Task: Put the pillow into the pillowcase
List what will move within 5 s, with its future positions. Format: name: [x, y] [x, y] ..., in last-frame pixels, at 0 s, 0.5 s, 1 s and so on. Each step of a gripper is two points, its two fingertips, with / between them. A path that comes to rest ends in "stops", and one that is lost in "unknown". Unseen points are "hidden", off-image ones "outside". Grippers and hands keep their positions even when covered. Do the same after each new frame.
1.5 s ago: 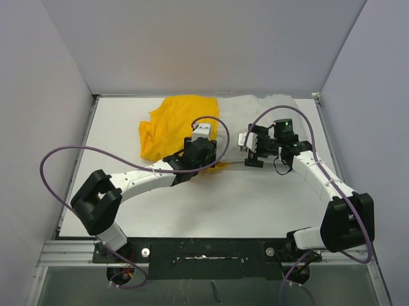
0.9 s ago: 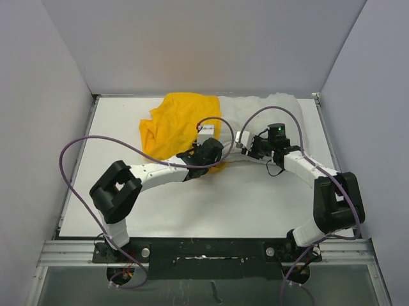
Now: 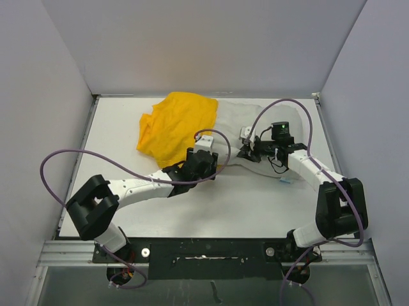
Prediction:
white pillow: [238, 136] [231, 141] [225, 147] [220, 151] [217, 151] [216, 152] [215, 156] [210, 164] [215, 163] [229, 148] [241, 137]
yellow Pikachu pillowcase: [178, 131] [175, 133] [173, 135] [169, 142] [162, 158] [161, 163] [161, 167] [158, 175] [164, 169] [185, 133] [199, 105]
robot's left gripper: [200, 164]/[213, 167] [185, 178]/[201, 175] [199, 173]/[200, 173] [224, 160]/[225, 161] [206, 194]/[215, 197] [175, 148]/[191, 151] [171, 122]/[190, 122] [173, 132]/[181, 134] [183, 136]/[184, 136] [256, 105]/[257, 105] [238, 159]/[239, 159]
robot's right gripper: [236, 155]/[237, 153] [229, 159]/[229, 157] [226, 160]/[227, 158] [209, 136]/[210, 135] [213, 175]/[211, 167] [233, 150]/[232, 126] [223, 146]/[223, 143] [219, 154]/[219, 152] [220, 153]/[220, 151] [241, 122]/[242, 121] [249, 162]/[249, 157]

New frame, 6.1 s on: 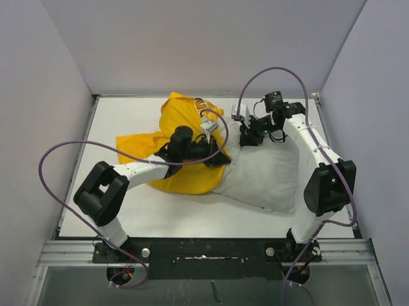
white pillow: [243, 164] [253, 115] [234, 152] [234, 153] [234, 153] [234, 153] [238, 154] [241, 155] stops
yellow Pikachu pillowcase: [180, 149] [187, 126] [177, 144] [178, 146] [182, 146] [183, 147] [184, 152] [186, 157] [186, 154] [185, 149] [182, 155]
robot's left gripper: [231, 161]/[231, 161] [238, 122]/[239, 123] [210, 183]/[217, 189] [191, 143]/[208, 153] [192, 129]/[207, 136] [212, 136]/[217, 138] [223, 142]/[224, 142] [240, 138]/[240, 138] [234, 161]/[234, 161] [230, 169]/[230, 169] [240, 147]/[240, 148]
robot's right gripper: [239, 144]/[239, 142] [245, 113]/[246, 111] [237, 176]/[236, 173] [234, 175]/[234, 172] [234, 175]/[234, 172] [234, 175]/[234, 172] [234, 175]/[234, 173] [242, 162]/[242, 160] [249, 175]/[247, 158] [256, 165]/[258, 141] [235, 142]/[236, 141]

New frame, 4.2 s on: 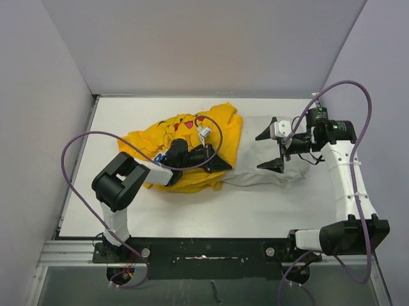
white pillow: [247, 152] [244, 151] [242, 155] [242, 157] [242, 157] [242, 157] [242, 159] [242, 168] stops
yellow Pikachu pillowcase: [187, 149] [184, 149] [178, 162] [175, 165] [180, 165] [177, 166] [175, 168] [174, 172] stops
robot's left gripper: [232, 167]/[232, 167] [231, 161]/[232, 161] [236, 172]/[236, 172] [217, 182]/[225, 194] [199, 129]/[218, 139] [227, 124]/[245, 136] [236, 148]/[237, 148] [231, 180]/[232, 181] [217, 177]/[227, 190] [219, 139]/[232, 147] [225, 161]/[236, 169]
robot's right gripper: [256, 166]/[255, 140] [249, 164]/[250, 160] [236, 158]/[237, 155] [250, 156]/[254, 136] [252, 150]/[254, 147] [255, 146]/[256, 145] [257, 149]/[263, 139] [249, 178]/[249, 154] [246, 169]/[245, 167] stops

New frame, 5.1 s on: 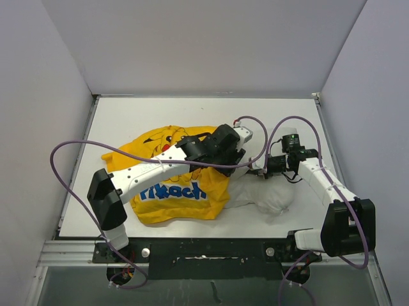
white pillow: [242, 171] [242, 171] [245, 173] [244, 172] [244, 171] [244, 172] [245, 172] [266, 125] [243, 141] [235, 148] [229, 150]
yellow Pikachu pillowcase: [174, 173] [174, 173] [186, 177] [179, 178] [183, 178] [179, 179] [180, 179] [205, 145] [188, 152] [183, 155] [184, 157]
robot's left gripper: [226, 165]/[233, 170] [233, 169]/[234, 170] [258, 177]/[258, 177] [234, 194]/[236, 196] [224, 123]/[242, 134] [223, 136]/[241, 147] [232, 143]/[233, 143] [271, 96]/[272, 97] [244, 166]/[245, 166] [244, 174]/[244, 175] [238, 180]/[239, 181]
robot's right gripper: [244, 171]/[244, 169] [245, 170]/[245, 168] [244, 165]/[244, 163] [263, 165]/[263, 152] [257, 157]/[258, 136] [253, 153]/[254, 150] [253, 152]/[253, 150] [254, 108]/[256, 105] [250, 163]/[250, 157] [270, 160]/[272, 131] [250, 146]/[249, 144]

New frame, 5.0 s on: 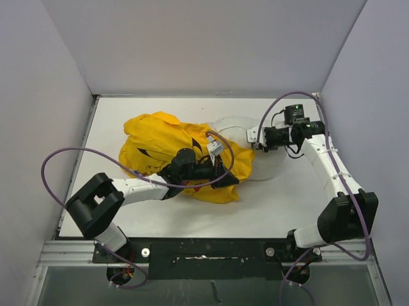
white pillow: [230, 150] [221, 155] [217, 156] [217, 156] [241, 133] [237, 134] [210, 157] [210, 162] [226, 159] [230, 163] [230, 164]
yellow Pikachu pillowcase: [184, 156] [176, 164] [172, 167] [171, 171] [191, 140] [185, 141] [159, 173] [156, 180] [177, 164] [191, 150] [187, 145]
robot's left gripper: [239, 180]/[239, 181] [204, 160]/[212, 169] [203, 174]/[227, 170] [196, 162]/[200, 161] [216, 112]/[218, 111] [244, 154]/[245, 154] [201, 189]/[209, 195] [172, 176]/[189, 179] [190, 145]/[194, 144] [190, 137]/[201, 139] [202, 144]/[210, 148]
robot's right gripper: [251, 145]/[251, 142] [240, 161]/[240, 158] [238, 162]/[238, 159] [238, 165]/[237, 162] [246, 124]/[247, 121] [246, 163]/[246, 160] [242, 191]/[235, 176] [224, 168]/[219, 144] [238, 158]/[239, 156] [236, 170]/[236, 168] [236, 170]/[236, 168]

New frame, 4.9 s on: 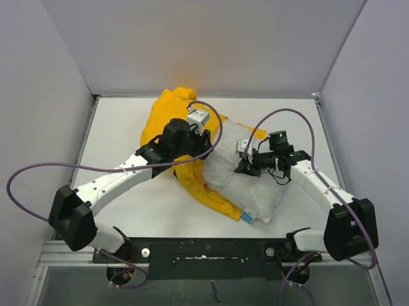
white pillow: [230, 164] [230, 164] [229, 159] [228, 166] [227, 173] [231, 162] [254, 131] [240, 155] [235, 164] [235, 164] [248, 148]
yellow Pikachu pillowcase: [187, 145] [187, 145] [181, 145] [174, 158] [166, 171] [172, 165] [200, 128] [188, 148] [183, 156] [183, 157] [193, 136]
robot's left gripper: [204, 143]/[212, 148] [201, 148]/[205, 150] [214, 149]/[215, 150] [210, 172]/[211, 172] [215, 181]/[216, 181] [212, 141]/[212, 141] [233, 142]/[233, 143] [211, 172]/[216, 182] [203, 119]/[216, 123] [208, 127]/[216, 129] [229, 120]/[229, 120]
robot's right gripper: [235, 170]/[235, 169] [236, 170]/[236, 168] [231, 150]/[231, 149] [224, 178]/[223, 172] [227, 150]/[224, 125] [220, 132]/[220, 130] [232, 130]/[233, 128] [225, 157]/[225, 155] [224, 158]/[224, 156] [225, 158]/[225, 156] [232, 148]/[232, 146]

